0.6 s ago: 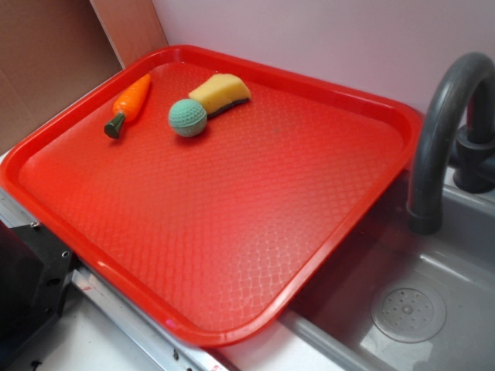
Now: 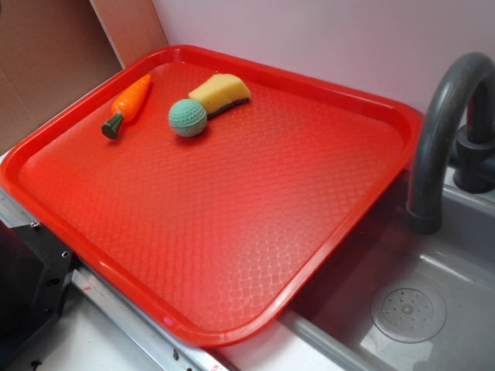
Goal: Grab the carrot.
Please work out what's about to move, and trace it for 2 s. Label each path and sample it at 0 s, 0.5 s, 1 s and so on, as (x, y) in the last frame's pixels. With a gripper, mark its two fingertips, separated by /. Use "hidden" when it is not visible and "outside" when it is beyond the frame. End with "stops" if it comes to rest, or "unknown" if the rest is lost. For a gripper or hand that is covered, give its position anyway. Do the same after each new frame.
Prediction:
orange toy carrot: (128, 104) (126, 104) (125, 104) (129, 104) (137, 100)
robot's right gripper: outside outside/(53, 33) (49, 71)/(103, 65) (105, 97)/(150, 91) (127, 107)/(165, 104)

